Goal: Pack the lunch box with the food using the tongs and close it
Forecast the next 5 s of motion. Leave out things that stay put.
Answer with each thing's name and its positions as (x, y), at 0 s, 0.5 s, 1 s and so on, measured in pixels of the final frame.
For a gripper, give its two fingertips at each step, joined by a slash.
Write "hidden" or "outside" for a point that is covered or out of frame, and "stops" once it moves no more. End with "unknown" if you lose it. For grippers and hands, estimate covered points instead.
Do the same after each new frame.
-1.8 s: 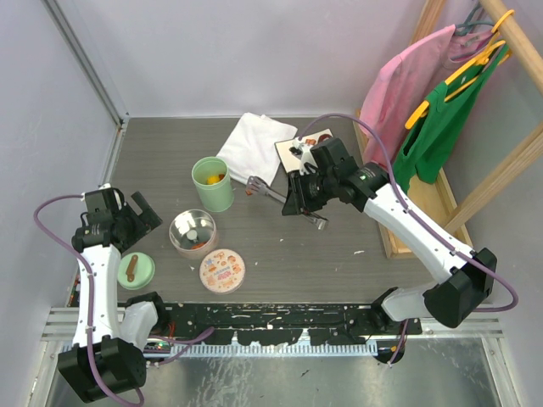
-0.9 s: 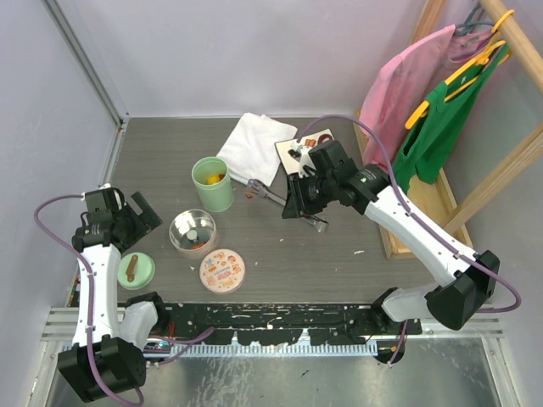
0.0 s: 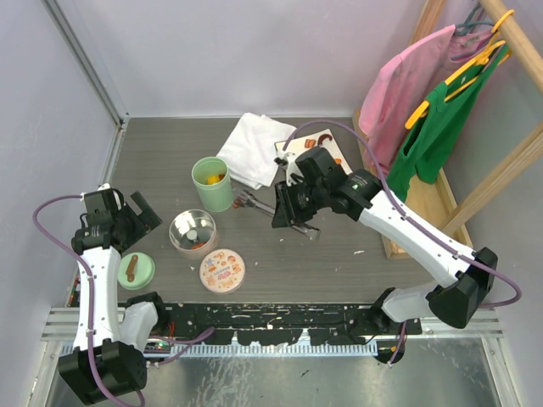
metal tongs: (275, 214) (235, 241) (231, 237) (228, 233) (229, 232) (228, 233) (217, 231) (211, 227) (232, 217) (268, 200) (308, 187)
red and white striped meat piece: (238, 203) (195, 234) (194, 231) (194, 228) (196, 227) (196, 228) (187, 229) (178, 235) stops
robot's right gripper: (273, 225)/(280, 222) (241, 252)/(247, 248) (234, 248)/(241, 244) (232, 244)/(239, 240) (234, 243)/(240, 239) (233, 243)/(240, 239) (214, 240)/(221, 236) (211, 241)/(223, 233) (232, 228)/(245, 220) (267, 212)/(280, 207) (304, 195)/(319, 193)

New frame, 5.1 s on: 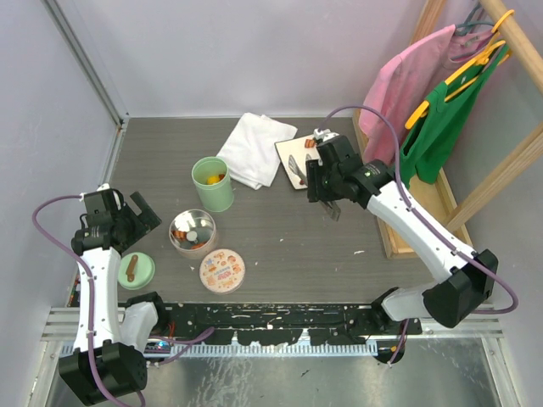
metal tongs: (314, 185) (332, 182) (336, 180) (337, 182) (337, 180) (333, 177) (320, 179) (307, 185) (287, 198) (274, 209) (255, 227)
yellow food piece: hidden hidden hidden hidden hidden hidden (300, 165) (279, 173) (255, 187) (239, 199) (220, 220)
robot's right gripper: (310, 195)/(325, 193) (329, 196)/(344, 194) (333, 191)/(348, 189) (333, 193)/(346, 191) (334, 190)/(345, 188) (330, 185)/(340, 184) (315, 190)/(325, 190) (303, 195)/(312, 194) (285, 208)/(294, 206) (274, 218)/(282, 215) (254, 238)/(262, 234)

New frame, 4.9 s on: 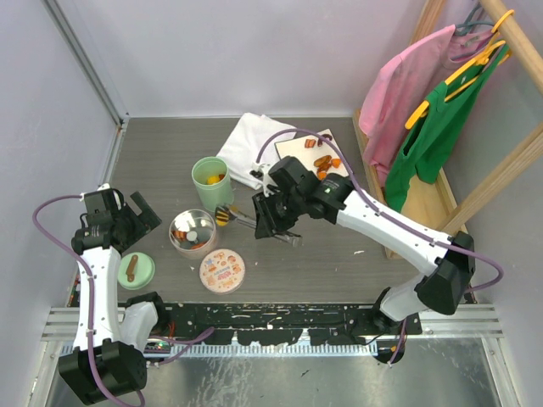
metal tongs: (257, 226) (239, 228) (229, 224) (220, 229) (215, 227) (208, 227) (226, 221) (273, 199) (293, 194) (306, 189) (313, 187)
yellow food piece: (221, 220) (205, 222) (198, 218) (195, 223) (194, 218) (196, 221) (202, 223) stops
robot's right gripper: (257, 236)/(265, 232) (240, 237)/(248, 232) (230, 232)/(238, 227) (222, 239)/(230, 233) (216, 234)/(226, 227) (210, 238)/(222, 229) (227, 233)/(238, 224) (276, 209)/(289, 204) (289, 204)/(304, 199) (302, 198)/(317, 195) (311, 200)/(326, 196)

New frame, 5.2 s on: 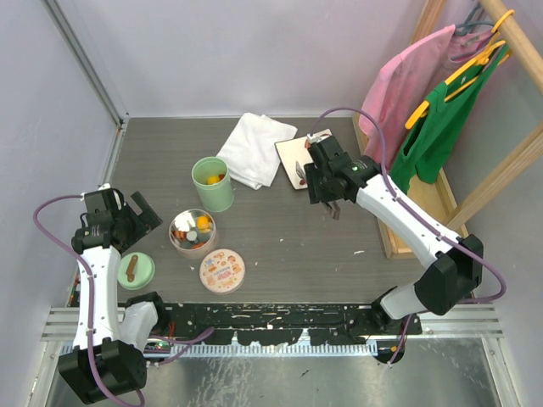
metal tongs: (317, 187) (323, 184) (325, 183) (328, 170) (323, 163) stops
robot's right gripper: (315, 198)/(330, 195) (320, 195)/(335, 192) (321, 195)/(336, 193) (324, 182)/(339, 180) (317, 176)/(331, 175) (321, 174)/(336, 173) (318, 177)/(332, 176) stops

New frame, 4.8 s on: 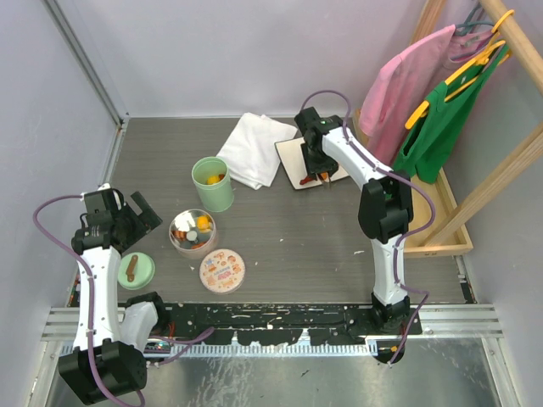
metal tongs: (321, 166) (321, 162) (317, 161) (296, 191) (274, 222) (227, 231) (221, 233) (225, 228) (240, 215) (276, 203) (319, 180)
golden brown chicken wing: hidden hidden hidden hidden (245, 215) (203, 231) stops
robot's right gripper: (318, 179)/(329, 176) (317, 175)/(326, 173) (314, 173)/(323, 171) (306, 194)/(314, 192) (274, 230)/(281, 226) (228, 242)/(235, 236) (226, 243)/(234, 235) (224, 242)/(233, 233) (239, 229)/(251, 222) (276, 216)/(289, 212) (317, 190)/(330, 188)

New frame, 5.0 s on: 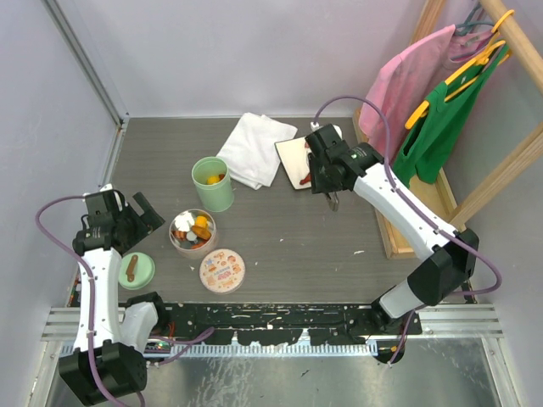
metal tongs: (322, 178) (319, 175) (317, 185) (316, 185) (314, 180) (316, 180) (316, 182) (314, 180) (314, 180) (313, 181) (311, 176)
robot's right gripper: (318, 189)/(332, 187) (316, 187)/(329, 185) (314, 199)/(327, 197) (313, 197)/(327, 195) (309, 192)/(321, 191) (312, 191)/(325, 190) (313, 194)/(325, 193) (309, 192)/(320, 190) (310, 193)/(321, 191) (310, 194)/(320, 192) (309, 185)/(318, 184)

